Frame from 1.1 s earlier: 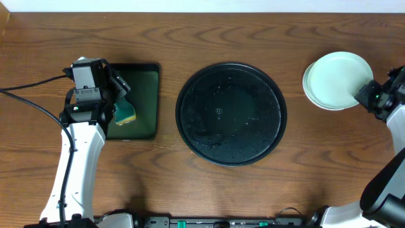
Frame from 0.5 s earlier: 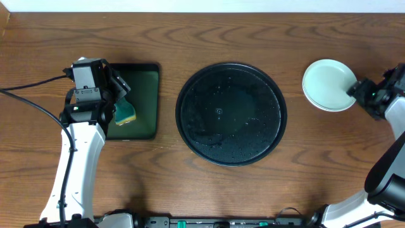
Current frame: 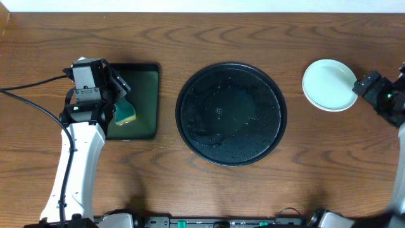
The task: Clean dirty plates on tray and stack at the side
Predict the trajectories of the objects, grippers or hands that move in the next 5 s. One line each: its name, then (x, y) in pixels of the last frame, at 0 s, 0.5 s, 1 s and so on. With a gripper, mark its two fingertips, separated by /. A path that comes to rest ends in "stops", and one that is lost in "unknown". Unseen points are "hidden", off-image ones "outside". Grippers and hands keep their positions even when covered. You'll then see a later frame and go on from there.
left gripper: (106, 91)/(123, 95) (106, 91)/(123, 95) (106, 91)/(123, 95) (106, 91)/(123, 95) (106, 91)/(123, 95) (106, 91)/(123, 95) (106, 91)/(123, 95) (106, 91)/(123, 95) (106, 96)/(126, 106) (106, 107)/(128, 119) (102, 134)/(127, 129)
right gripper: (353, 91)/(358, 84) (332, 108)/(347, 102) (311, 126)/(336, 120) (290, 144)/(326, 138) (290, 139)/(326, 133) (290, 135)/(326, 128) stops

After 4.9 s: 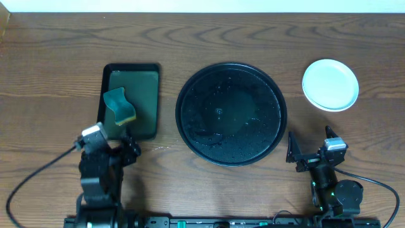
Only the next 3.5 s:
left gripper: (103, 132)/(126, 129) (101, 141)/(130, 132) (99, 134)/(128, 123) (103, 131)/(134, 127) stops

